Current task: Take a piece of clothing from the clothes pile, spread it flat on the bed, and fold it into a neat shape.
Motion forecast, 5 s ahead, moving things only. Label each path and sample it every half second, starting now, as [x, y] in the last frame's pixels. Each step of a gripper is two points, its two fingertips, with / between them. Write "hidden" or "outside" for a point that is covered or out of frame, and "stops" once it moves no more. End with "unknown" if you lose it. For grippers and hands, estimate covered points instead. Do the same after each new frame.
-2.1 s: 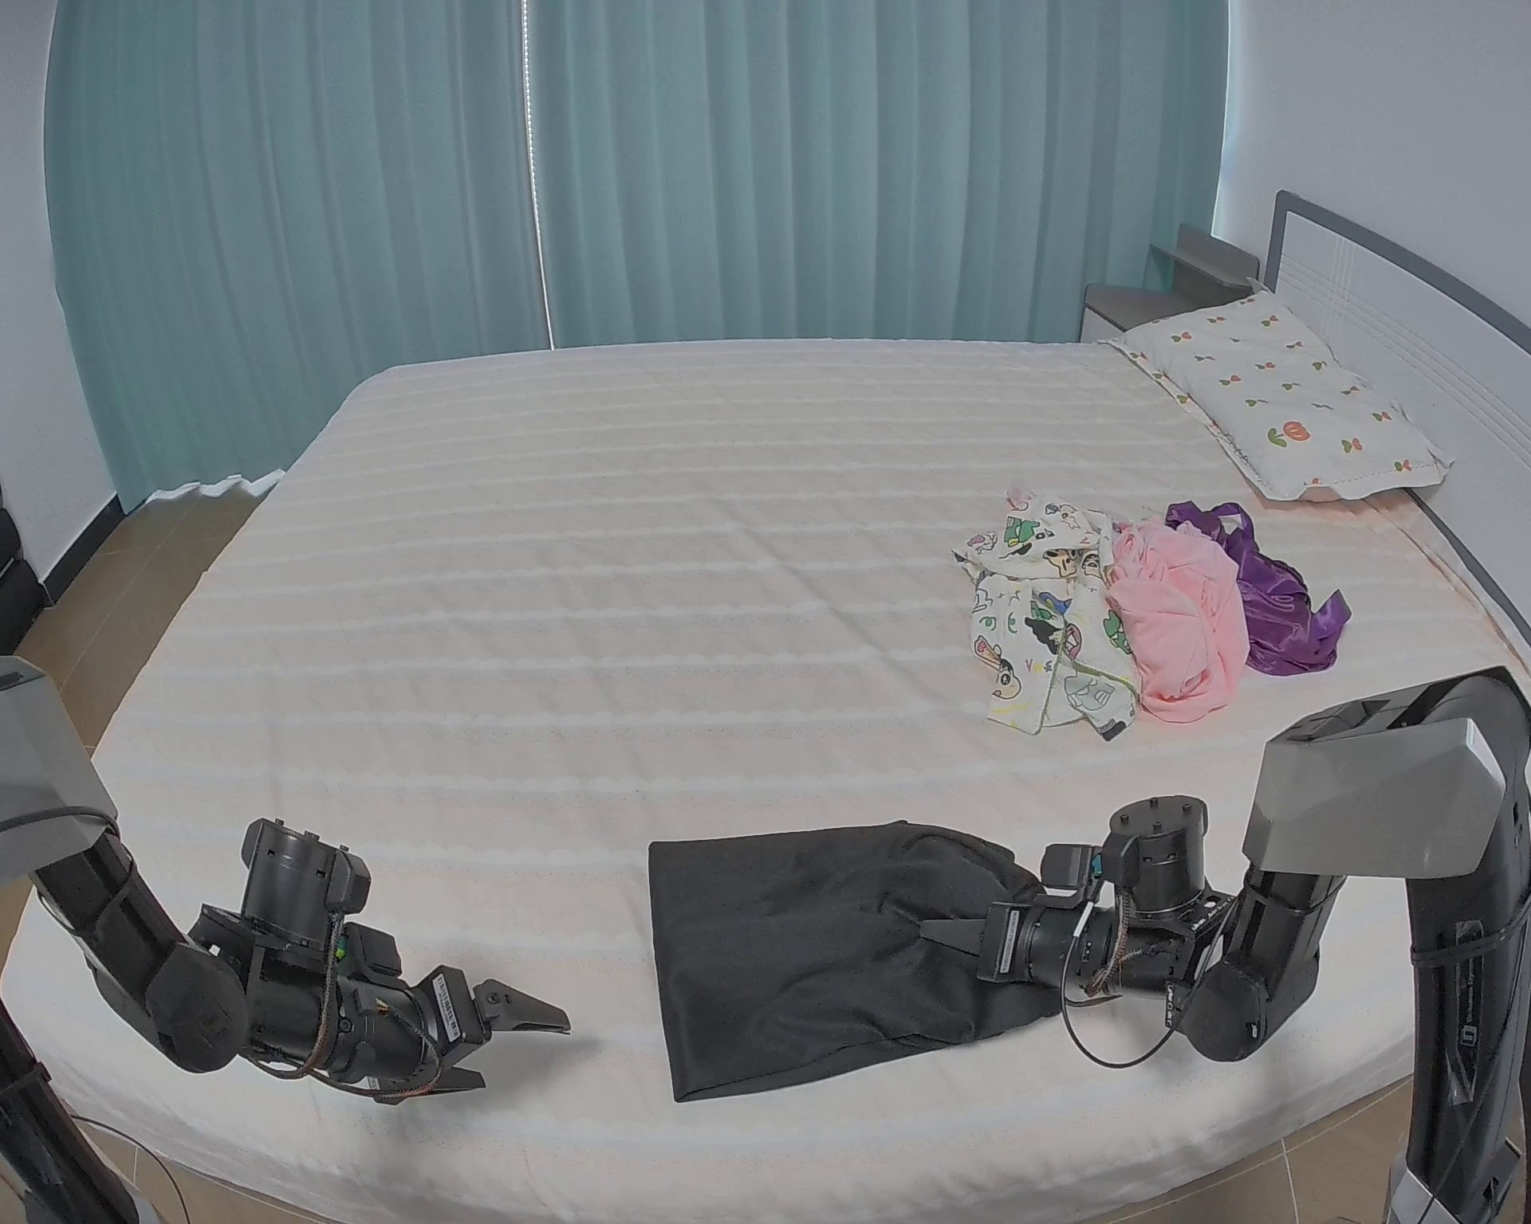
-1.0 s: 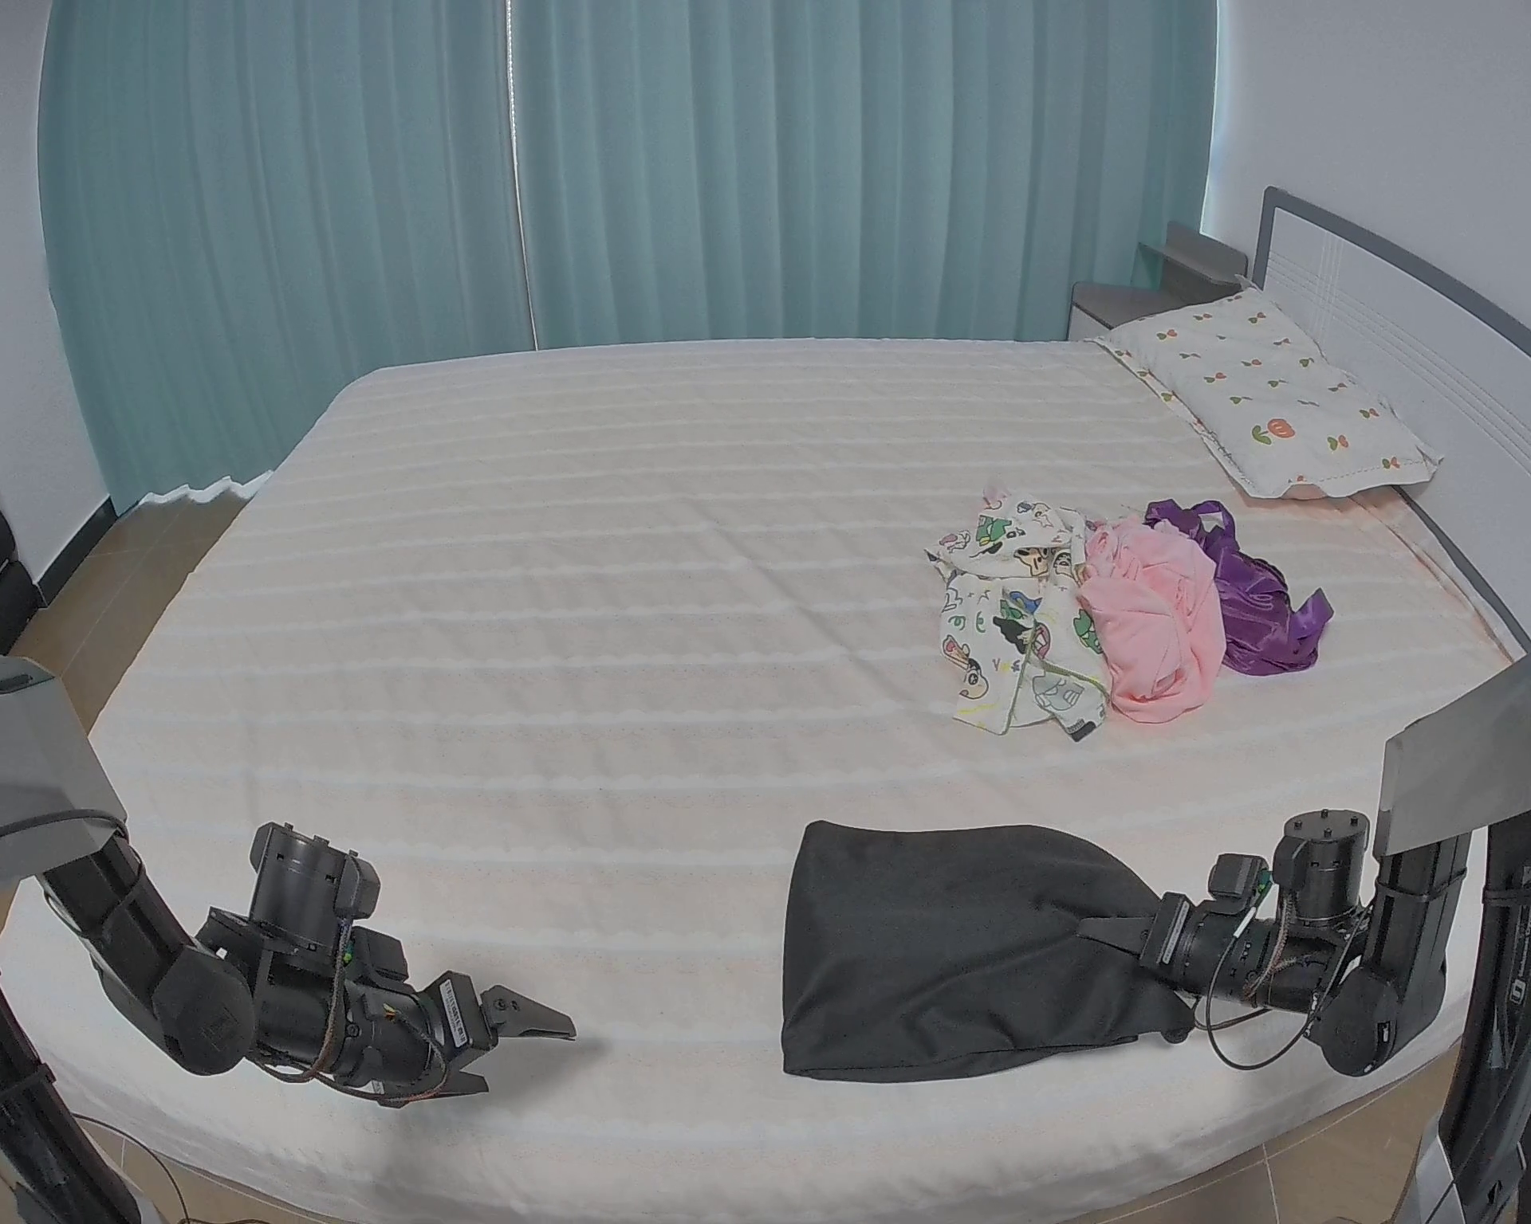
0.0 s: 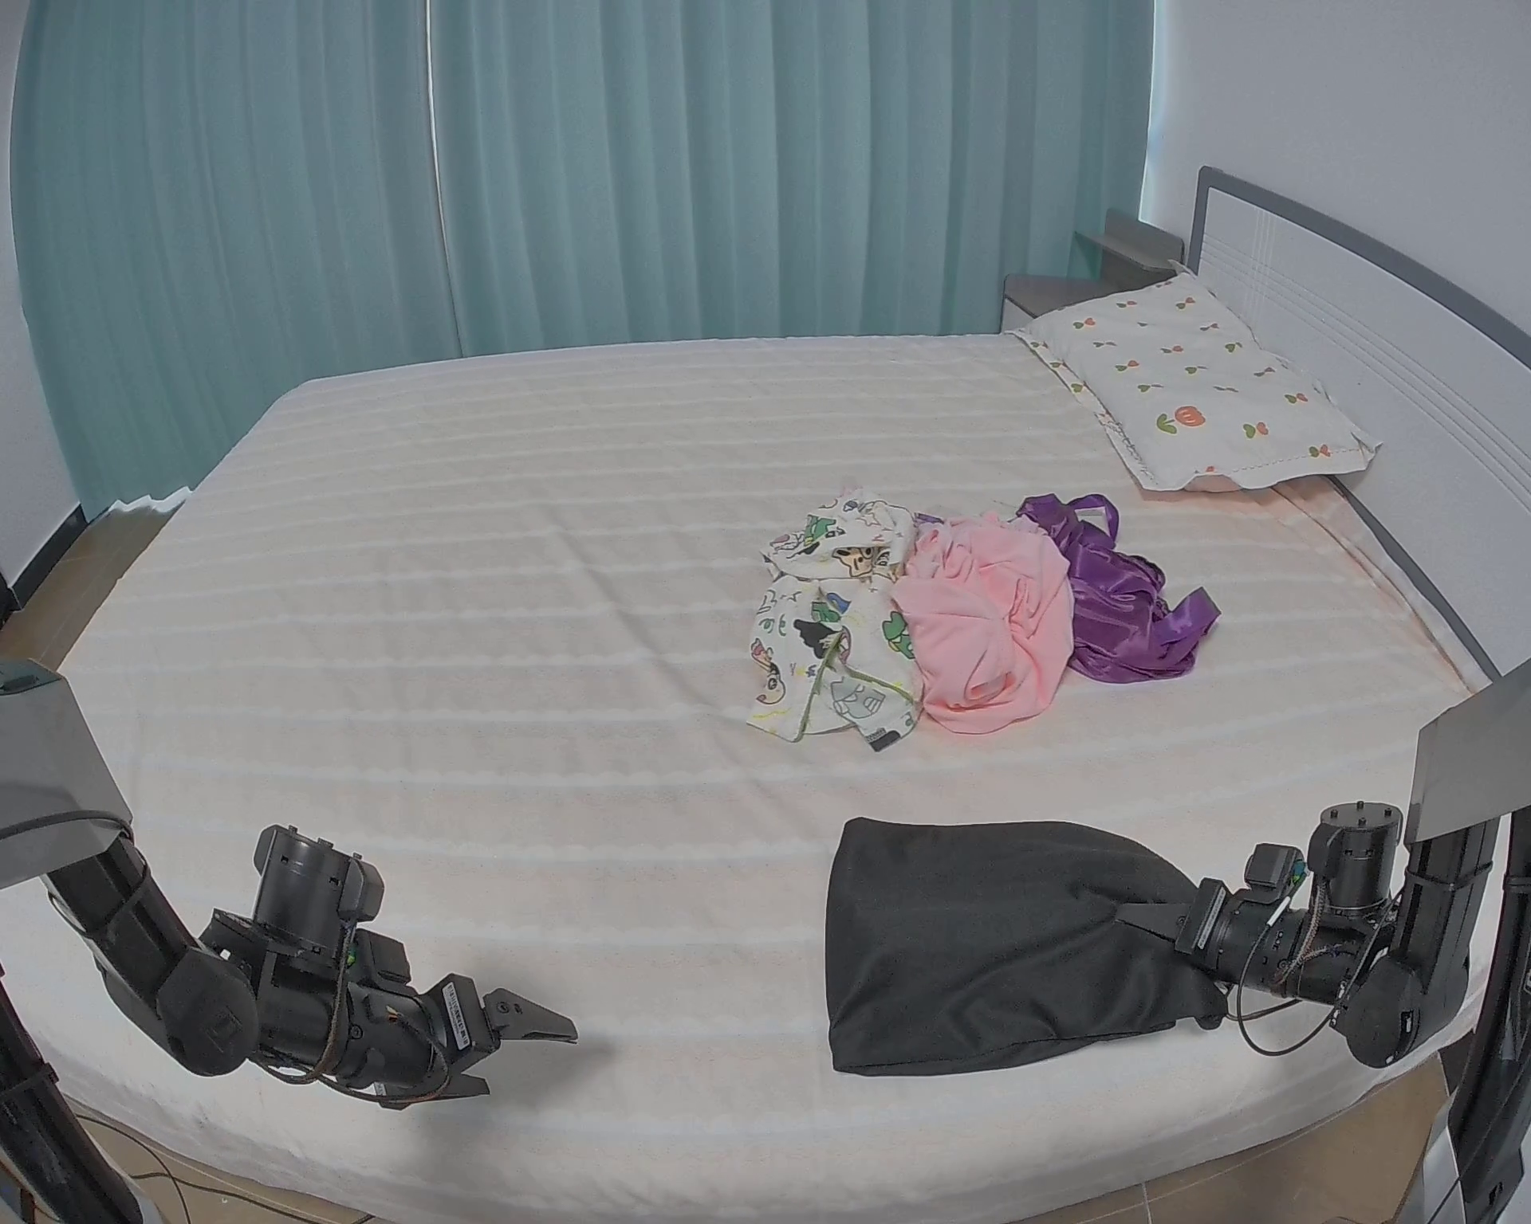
robot's right gripper: [1127, 906]/[1133, 912] [1128, 905]/[1134, 911] [1135, 869]/[1181, 912] [1188, 843]/[1229, 894] [1168, 912]/[1223, 944] [1211, 898]/[1263, 941] [1215, 847]/[1259, 906] [1231, 836]/[1233, 840] [1225, 817]/[1260, 869] [1195, 930]/[1245, 957] [1228, 972]/[1231, 973]

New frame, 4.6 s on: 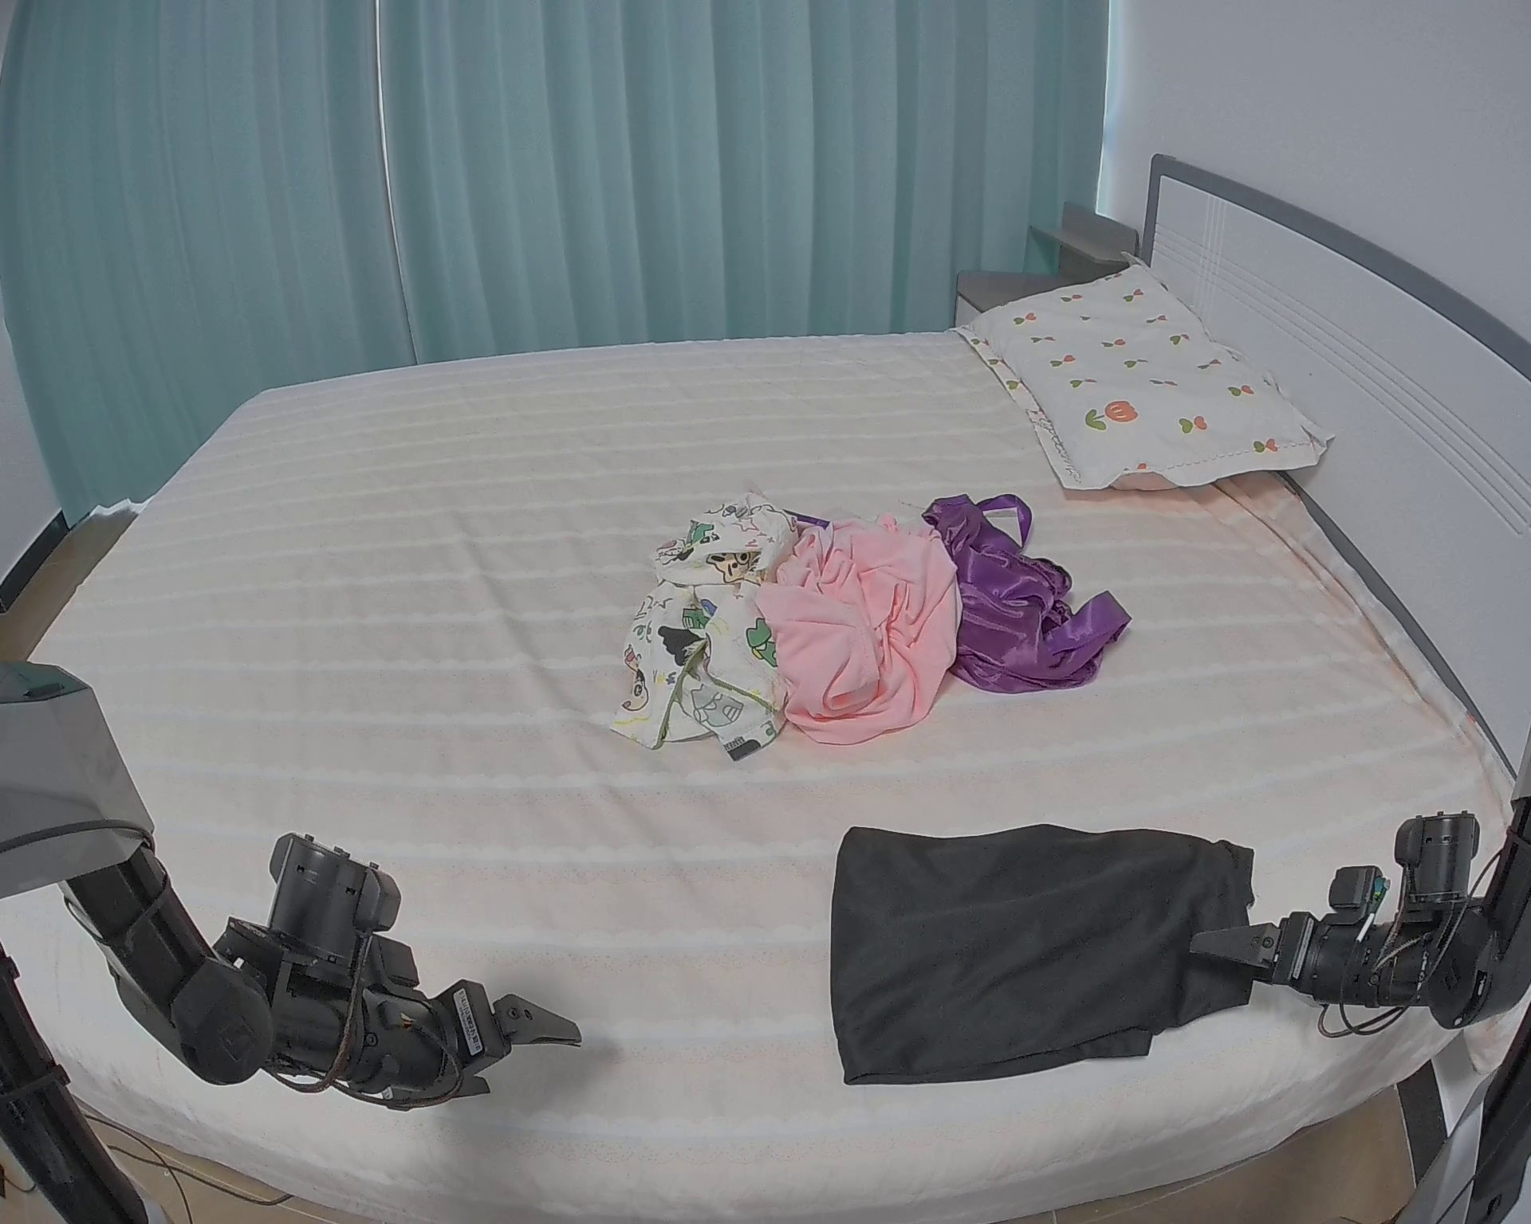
robot's left gripper: [489, 1085]/[579, 1036] [489, 1086]/[579, 1037] [489, 1086]/[579, 1037] [490, 1078]/[577, 1027] [446, 1003]/[524, 951] [207, 927]/[287, 901] [8, 910]/[90, 903] outside/[93, 1006] [5, 998]/[98, 1016] [11, 998]/[108, 1022] [53, 1004]/[159, 1058]
robot's right gripper: [1198, 937]/[1245, 965] [1232, 984]/[1235, 985] [1246, 987]/[1256, 988] [1260, 942]/[1314, 949] [1344, 859]/[1389, 885] [1385, 910]/[1426, 910] [1364, 1075]/[1436, 979] [1355, 1115]/[1445, 1006] [1384, 1077]/[1475, 993] [1331, 1201]/[1405, 1059] [1428, 1047]/[1503, 974]

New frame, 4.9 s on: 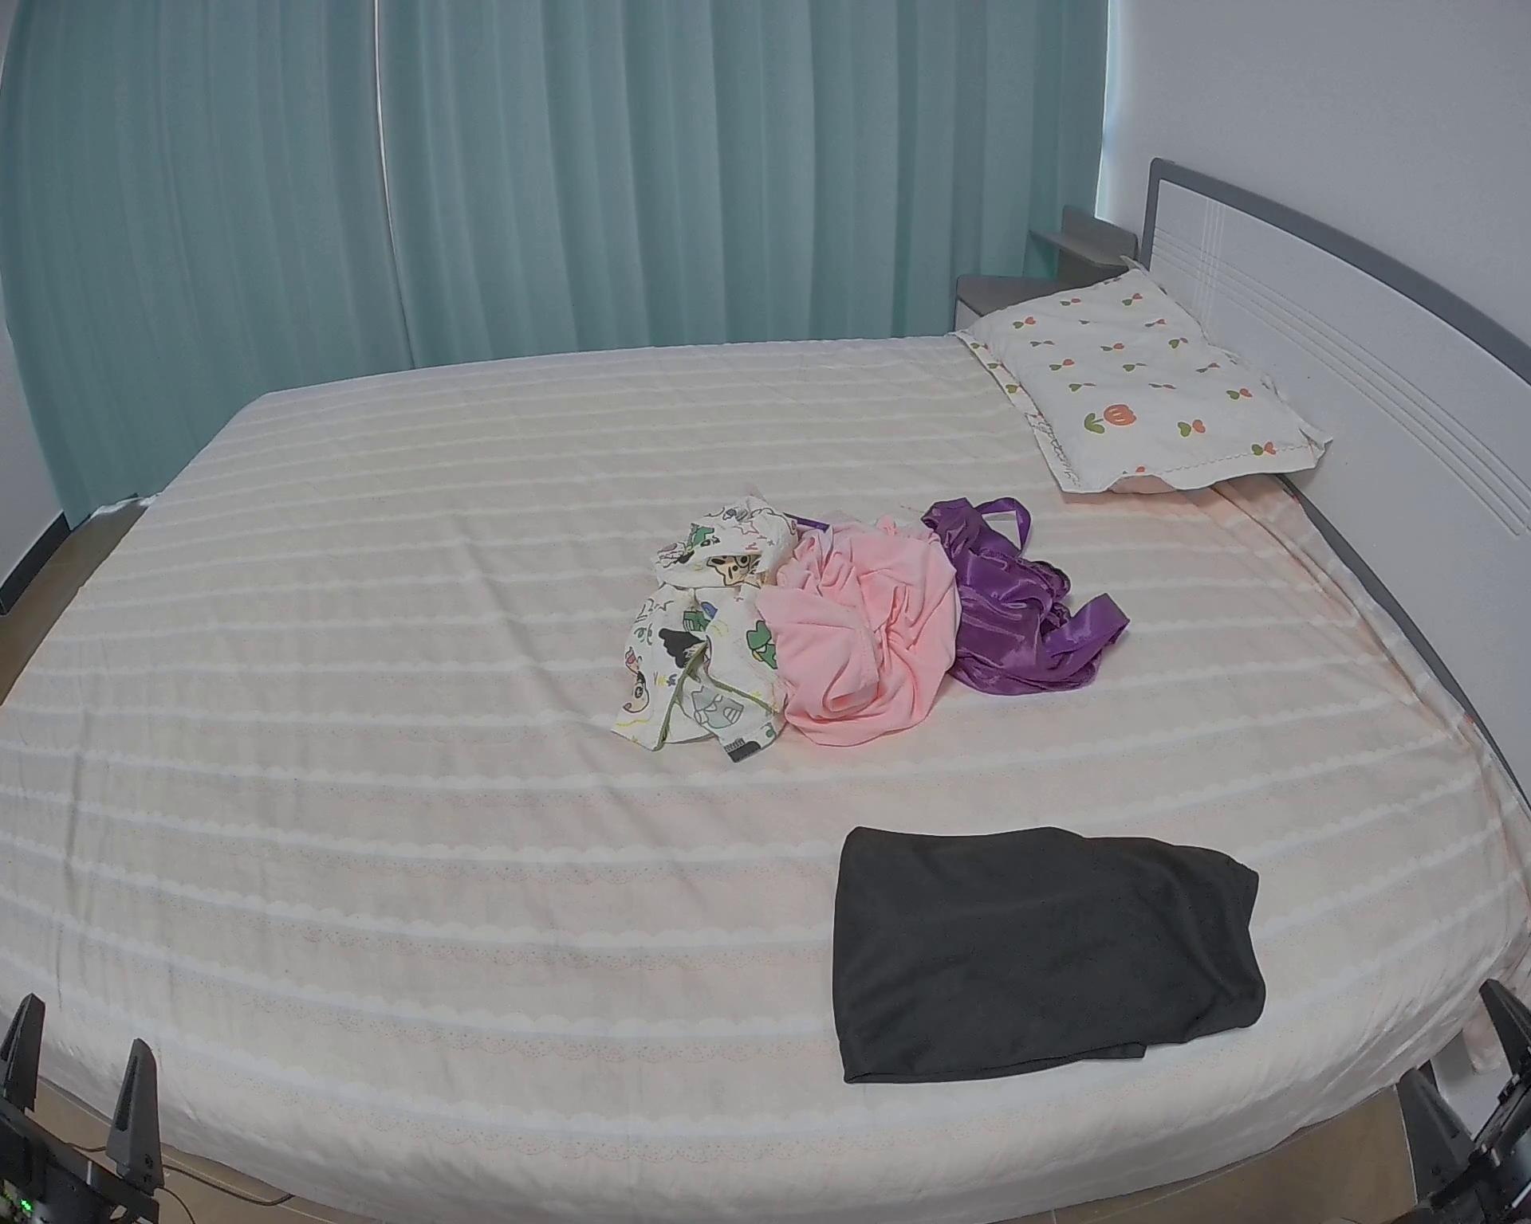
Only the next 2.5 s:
robot's left gripper: [38, 999]/[141, 1043] [87, 1023]/[199, 1093] stops
robot's right gripper: [1412, 1070]/[1485, 985] [1440, 1029]/[1521, 976] stops

